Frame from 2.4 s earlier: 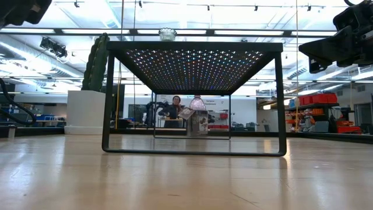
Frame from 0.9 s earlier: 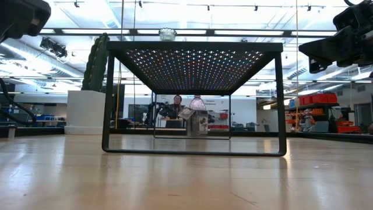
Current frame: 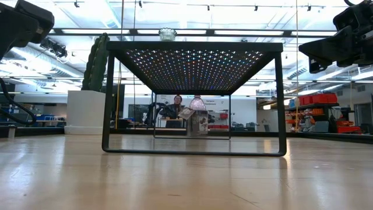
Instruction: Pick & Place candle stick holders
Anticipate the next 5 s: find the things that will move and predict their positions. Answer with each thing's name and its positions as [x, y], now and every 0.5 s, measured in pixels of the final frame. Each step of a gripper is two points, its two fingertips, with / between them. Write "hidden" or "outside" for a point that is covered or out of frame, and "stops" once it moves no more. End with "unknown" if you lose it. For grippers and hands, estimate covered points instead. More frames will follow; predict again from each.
ribbed grey glass candle holder with tag: hidden hidden hidden hidden [8, 28] [63, 9] [124, 6] [157, 5] [180, 9] [195, 15] [196, 21]
robot's left gripper: outside outside outside outside [22, 10]/outside outside outside outside outside [202, 5]/outside [200, 19]/[175, 4]

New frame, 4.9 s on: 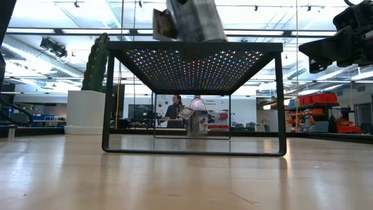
ribbed grey glass candle holder with tag: [197, 21] [195, 22] [192, 23] stops
robot's left gripper: [202, 18]/[177, 2] [199, 21]/[174, 5] [199, 21]/[173, 5] [200, 21]/[173, 4] [203, 16]/outside [207, 2]/outside outside outside outside outside outside

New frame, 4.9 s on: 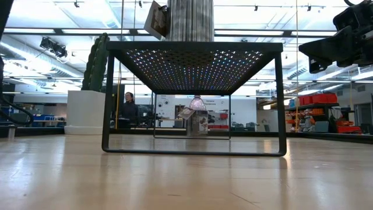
ribbed grey glass candle holder with tag: [190, 25] [190, 25] [193, 26] [210, 37] [215, 41] [217, 44] [217, 44] [217, 49] stops
robot's left gripper: outside outside [168, 7]/[168, 7] [196, 10]/[196, 10] [208, 16]/[208, 16] [211, 12]/[211, 12] [221, 14]/[221, 14] [220, 31]/[220, 31] [219, 34]/[219, 34] [214, 6]/[214, 6] outside

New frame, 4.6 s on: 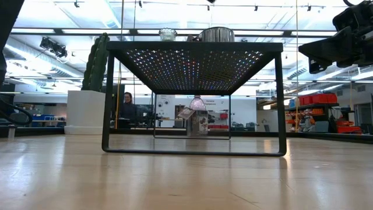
robot's left gripper: [209, 1]/[209, 1] [190, 1]/[190, 1] [175, 21]/[175, 21] [171, 35]/[171, 35] [172, 40]/[172, 40] [176, 37]/[176, 37] [187, 47]/[187, 47] [194, 61]/[194, 61] [193, 61]/[193, 61] [189, 70]/[189, 70] [180, 81]/[180, 81]

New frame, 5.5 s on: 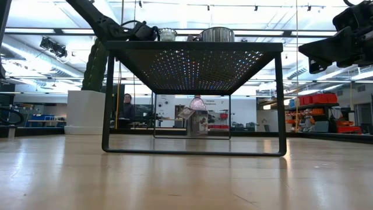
robot's left gripper: [179, 82]/[180, 82] [185, 81]/[185, 81] [185, 82]/[187, 81] [182, 85]/[188, 81] [184, 94]/[191, 89] [190, 94]/[199, 89] [191, 93]/[200, 90] [191, 93]/[201, 91] [193, 93]/[204, 91] [195, 98]/[206, 96] [196, 97]/[206, 95]

